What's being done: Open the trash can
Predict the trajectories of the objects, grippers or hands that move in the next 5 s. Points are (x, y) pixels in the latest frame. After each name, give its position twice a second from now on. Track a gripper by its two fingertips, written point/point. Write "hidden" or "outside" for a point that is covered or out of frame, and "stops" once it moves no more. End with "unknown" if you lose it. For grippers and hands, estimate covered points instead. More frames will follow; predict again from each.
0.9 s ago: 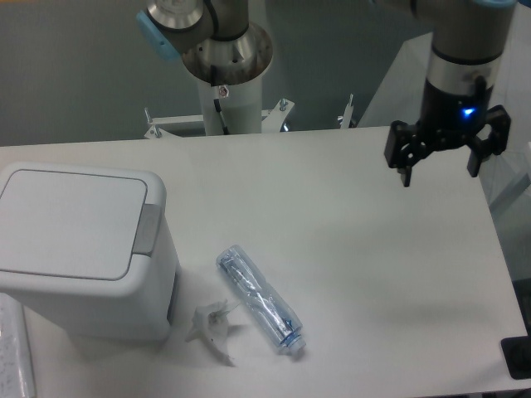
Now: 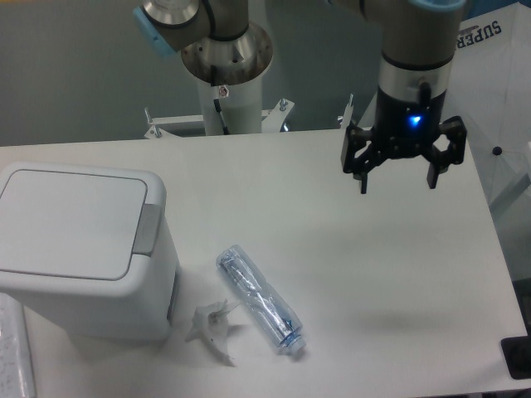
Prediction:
white trash can lid: (70, 224) (70, 224) (70, 224) (70, 224) (70, 224) (70, 224) (70, 224) (67, 222) (47, 208) (27, 194) (14, 184)
gripper: (433, 180)/(369, 186) (387, 189)/(323, 192) (321, 194)/(260, 201) (273, 207)/(211, 213) (244, 221)/(183, 225) (237, 224)/(175, 226) (229, 223)/(167, 226) (228, 226)/(167, 228) (224, 228)/(163, 230) stops

